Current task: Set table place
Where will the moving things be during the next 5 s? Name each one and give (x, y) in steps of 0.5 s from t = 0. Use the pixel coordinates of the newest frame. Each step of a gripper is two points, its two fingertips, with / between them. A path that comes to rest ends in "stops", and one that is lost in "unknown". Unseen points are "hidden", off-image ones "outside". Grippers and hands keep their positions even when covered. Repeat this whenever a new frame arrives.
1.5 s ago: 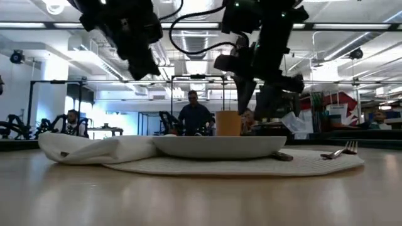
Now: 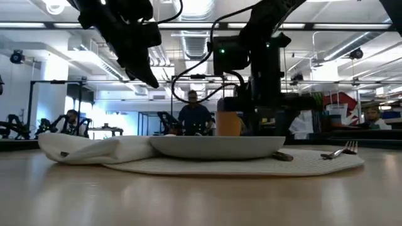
metal table knife: (270, 153) (270, 153) (274, 153) (279, 153) (283, 154) stops
right gripper: (254, 148)/(275, 151) (258, 150)/(270, 152) (261, 151)/(269, 153) (257, 147)/(266, 149) (270, 140)/(281, 142) (314, 128)/(326, 130) (344, 129)/(354, 130) (336, 137)/(366, 139) (329, 146)/(364, 148) (334, 152)/(358, 154) (337, 151)/(356, 154)

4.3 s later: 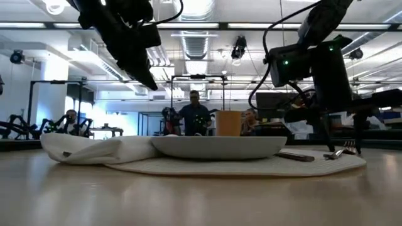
metal fork: (342, 151) (346, 151) (346, 147) (330, 133) (328, 144) (326, 154) (322, 154) stops
left gripper: (155, 90)/(158, 89) (155, 90)/(158, 88) (156, 90)/(158, 88) (156, 90)/(158, 88) (154, 91)/(156, 89) (153, 92)/(155, 90) (153, 92)/(155, 90) (152, 92)/(154, 90) (149, 94)/(152, 92) (146, 96)/(149, 94) (140, 99)/(144, 97)
right gripper: (332, 152)/(359, 154) (336, 152)/(357, 154) (334, 150)/(351, 151) (309, 138)/(326, 136) (288, 140)/(303, 140) (276, 143)/(290, 145) (264, 124)/(277, 126) (240, 99)/(251, 101) (232, 104)/(246, 106) (236, 108)/(251, 111) (241, 117)/(255, 120)

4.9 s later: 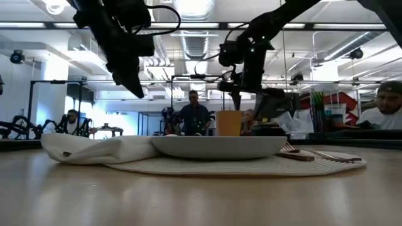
orange cup: (229, 127) (250, 123) (271, 119) (294, 115) (296, 120) (295, 125) stops
left gripper: (140, 99)/(144, 97) (140, 99)/(144, 97) (140, 100)/(143, 98) (138, 100)/(141, 98) (138, 100)/(141, 99) (138, 100)/(141, 99) (138, 100)/(141, 99) (138, 100)/(141, 99) (148, 99)/(151, 97) (176, 99)/(178, 98) (187, 124)/(189, 121)
right gripper: (238, 118)/(253, 121) (254, 115)/(263, 116) (275, 110)/(281, 110) (303, 104)/(308, 104) (308, 108)/(313, 108) (308, 112)/(313, 112) (307, 110)/(315, 111) (299, 100)/(313, 100) (295, 64)/(305, 63) (293, 21)/(295, 22) (295, 18)/(298, 19)

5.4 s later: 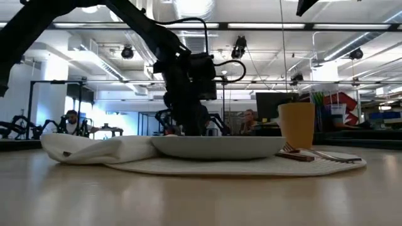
metal table knife: (283, 154) (283, 154) (283, 155) (277, 154) stops
metal fork: (322, 154) (322, 154) (322, 154) (313, 154) (310, 153) stops
round woven placemat: (236, 162) (235, 162) (234, 163) (228, 162) stops
left gripper: (195, 143)/(199, 139) (193, 149)/(196, 145) (187, 149)/(190, 147) (186, 149)/(189, 147) (190, 143)/(193, 141) (193, 68)/(195, 66) (165, 3)/(167, 3) (143, 18)/(144, 15) (129, 24)/(130, 20) (115, 43)/(116, 39) (103, 47)/(103, 43)
right gripper: (296, 15)/(300, 16) (296, 15)/(299, 16) (295, 13)/(298, 14) (294, 13)/(297, 14) (293, 12)/(296, 14) (292, 21)/(295, 23) (278, 8)/(281, 11) outside outside outside outside

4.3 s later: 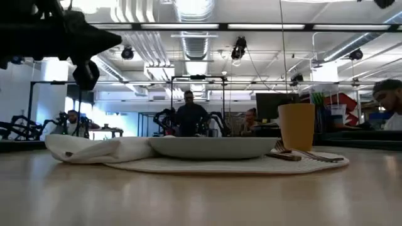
left gripper: (121, 41)/(121, 38) (108, 45)/(108, 42) (95, 49)/(95, 46) (98, 70)/(99, 67) (104, 72)/(105, 69) (109, 71)/(110, 68) (111, 76)/(112, 73) (112, 82)/(112, 79) (112, 89)/(113, 86) (112, 95)/(113, 92) (112, 100)/(113, 97)
right gripper: outside outside (337, 61)/(338, 64) (341, 75)/(342, 78) (341, 80)/(342, 83) (340, 79)/(341, 82) (339, 74)/(340, 77) (343, 73)/(345, 76) (352, 78)/(354, 81) (353, 80)/(356, 83) (353, 82)/(356, 84)

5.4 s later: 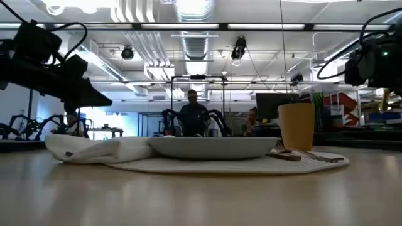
left gripper: (111, 105)/(112, 102) (111, 115)/(112, 112) (113, 97)/(114, 94) (107, 85)/(108, 82) (102, 79)/(103, 75) (98, 92)/(99, 88) (97, 101)/(97, 95) (103, 105)/(101, 98) (111, 102)/(112, 99) stops
right gripper: (352, 83)/(356, 85) (357, 65)/(361, 67) (362, 74)/(366, 76) (362, 74)/(366, 76) (362, 75)/(366, 77) (362, 75)/(366, 77) (362, 76)/(366, 78) (362, 76)/(366, 78) (362, 77)/(366, 79) (362, 78)/(366, 79) (367, 74)/(371, 76)

